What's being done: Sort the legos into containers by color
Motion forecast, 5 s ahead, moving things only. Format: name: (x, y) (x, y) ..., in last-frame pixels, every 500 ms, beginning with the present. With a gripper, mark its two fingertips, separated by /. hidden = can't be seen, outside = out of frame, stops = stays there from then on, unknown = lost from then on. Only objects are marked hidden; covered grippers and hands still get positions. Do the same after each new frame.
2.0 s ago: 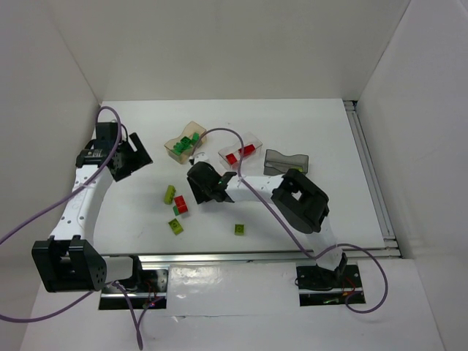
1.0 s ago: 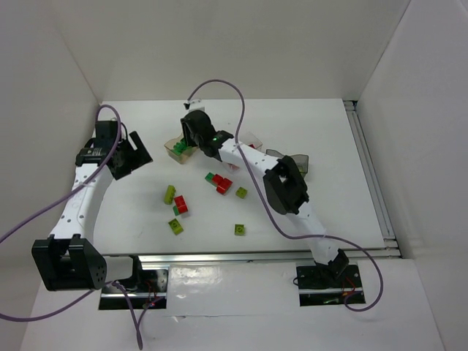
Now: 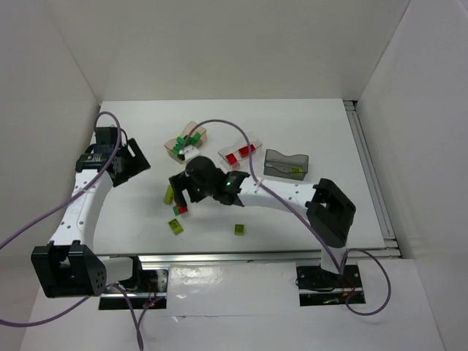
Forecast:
rounded red lego: (181, 205) hidden hidden (221, 158) (220, 171) (222, 171) (223, 168) (240, 149) (243, 145) stops
small green lego brick: (177, 211) hidden (183, 201) (215, 165) (214, 179) hidden (217, 178) hidden hidden hidden hidden
robot's left gripper: (127, 178)/(146, 167) (126, 176)/(145, 165) (129, 175)/(149, 165) (166, 173)/(185, 171) (197, 177)/(213, 185) (210, 178)/(222, 186) (211, 177)/(218, 182) (200, 177)/(207, 179) (183, 148)/(191, 147) (181, 147)/(189, 146) (180, 140)/(192, 137)
robot's right gripper: (176, 198)/(196, 187) (177, 212)/(193, 202) (179, 202)/(187, 197) (222, 160)/(228, 160) (221, 170)/(224, 173) (220, 169)/(223, 172) (222, 168)/(225, 171) (239, 148)/(244, 151) (239, 146)/(246, 147) (240, 144)/(258, 146) (256, 138)/(276, 140)

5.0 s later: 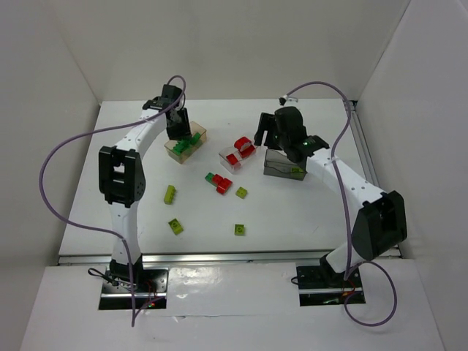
green lego brick: (211, 178) (211, 178) hidden hidden hidden (220, 156) (219, 162) (220, 163) (220, 165) (214, 170) (201, 171)
long red lego brick: (224, 186) (224, 186) (224, 186) (225, 186) (226, 186) (232, 173) (230, 178) (231, 179) (230, 180) (222, 182) (210, 182)
small green lego brick: (216, 183) (216, 183) hidden hidden hidden (224, 165) (223, 171) (223, 172) (223, 173) (217, 176) (205, 176)
robot's left gripper: (181, 139)/(190, 137) (175, 141)/(191, 138) (159, 160)/(176, 156) (160, 159)/(177, 155) (160, 159)/(176, 155) (184, 167)/(198, 159) (205, 168)/(214, 160) (217, 164)/(219, 162) (219, 164)/(219, 163) (212, 169)/(212, 169) (196, 165)/(197, 165)
robot's right gripper: (256, 137)/(275, 140) (241, 157)/(260, 156) (214, 190)/(231, 182) (212, 179)/(224, 171) (217, 181)/(223, 176) (222, 163)/(229, 158) (221, 169)/(227, 164) (221, 170)/(228, 165) (222, 171)/(229, 166) (226, 160)/(233, 157) (228, 147)/(236, 146)

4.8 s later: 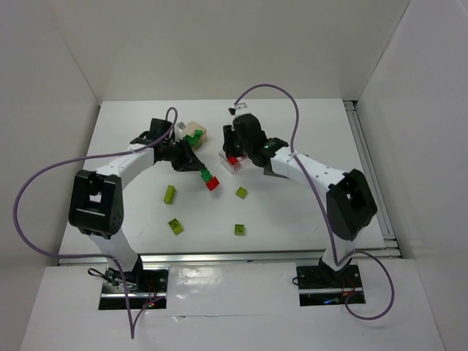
green lego brick: (203, 172) (198, 168) (195, 166) (196, 161) hidden hidden (203, 154) (203, 152) (203, 152) (199, 155) (195, 159)
long red lego brick: (212, 184) (207, 180) (204, 177) (204, 173) (206, 170) (209, 171) (213, 170) (212, 170) (212, 169) (219, 166) (228, 161)
small green lego brick: (207, 177) (201, 174) (198, 170) (199, 167) hidden hidden hidden hidden hidden hidden hidden
robot's left gripper: (201, 168)/(202, 168) (192, 165)/(193, 164) (192, 162)/(193, 161) (192, 158)/(193, 158) (193, 154)/(194, 153) (200, 152)/(200, 152) (202, 153)/(203, 153) (202, 153)/(202, 152) (202, 152)/(202, 152) (199, 162)/(200, 161) (189, 164)/(190, 163)
robot's right gripper: (225, 147)/(233, 145) (224, 149)/(243, 147) (228, 147)/(240, 145) (213, 158)/(232, 155) (193, 178)/(213, 168) (208, 171)/(228, 162) (203, 175)/(221, 164) (201, 178)/(221, 166) (205, 175)/(220, 167) (206, 177)/(221, 169) (224, 154)/(240, 149)

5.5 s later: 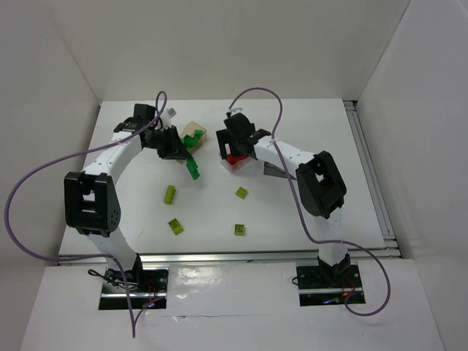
green lego brick: (191, 163) (193, 158) (195, 154) (195, 152) (195, 149) (195, 148) (189, 145) (178, 141) (178, 146) stops
small green lego brick: (195, 173) (197, 167) hidden hidden (198, 159) hidden hidden (222, 154) (208, 143) hidden hidden
robot's left gripper: (187, 158)/(188, 157) (190, 154)/(191, 154) (195, 151)/(196, 151) (197, 150)/(197, 149) (194, 147)/(195, 147) (193, 145)/(194, 144) (183, 135)/(184, 134) (174, 137)/(175, 137) (165, 147)/(182, 137) (136, 123)/(156, 110) (138, 147)/(158, 134)
robot's right gripper: (226, 153)/(247, 148) (208, 163)/(227, 153) (196, 176)/(212, 166) (199, 172)/(205, 168) (194, 168)/(202, 165) (198, 170)/(206, 167) (215, 175)/(222, 172) (221, 164)/(230, 161) (214, 159)/(222, 156) (185, 137)/(193, 134) (179, 140)/(194, 134)

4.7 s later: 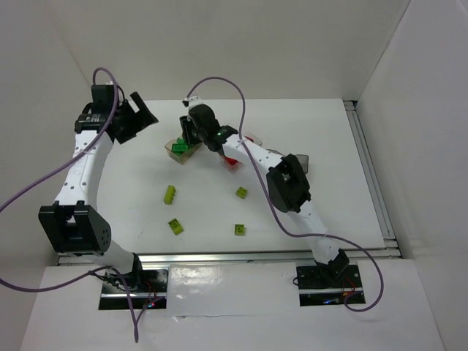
long lime lego brick: (170, 195) (170, 195) (170, 195) (172, 195) (182, 194) (251, 164) (278, 156) (284, 164) stops
robot's left gripper: (136, 134)/(156, 121) (138, 147)/(157, 135) (142, 166)/(162, 155) (158, 193)/(177, 187) (178, 192)/(182, 191) (255, 161)/(258, 161) (278, 153)/(281, 152) (271, 151)/(287, 149) (190, 130)/(210, 123) (168, 160)/(188, 152) (167, 159)/(187, 151)
robot's right gripper: (184, 136)/(191, 134) (181, 140)/(197, 134) (206, 142)/(222, 137) (235, 176)/(254, 173) (267, 157)/(283, 160) (307, 149)/(323, 158) (316, 151)/(331, 161) (304, 158)/(321, 166) (242, 192)/(263, 188) (237, 194)/(251, 188) (243, 182)/(252, 180)

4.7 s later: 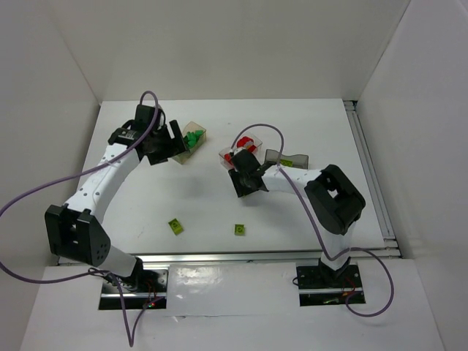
small lime lego brick: (239, 230) (239, 230) (239, 230) (239, 230) (239, 230) hidden hidden (284, 168) stops
medium lime lego brick: (175, 227) (175, 227) (175, 227) (175, 227) (175, 227) (175, 227) (175, 227) (175, 227) (175, 227) (212, 185) (256, 159)
robot's left gripper: (167, 159)/(187, 151) (165, 169)/(186, 161) (160, 210)/(182, 201) (164, 226)/(184, 216) (162, 228)/(184, 217) (160, 227)/(182, 216) (161, 229)/(183, 218) (162, 232)/(183, 221) (169, 230)/(181, 225) (208, 185)/(215, 183) (262, 154)/(268, 153)
robot's right gripper: (239, 192)/(248, 189) (262, 156)/(272, 157) (268, 156)/(288, 158) (236, 193)/(259, 191) (230, 229)/(250, 225) (235, 223)/(244, 221) (275, 164)/(284, 165) (275, 154)/(292, 157) (288, 134)/(306, 140) (299, 142)/(318, 149) (319, 142)/(338, 154)

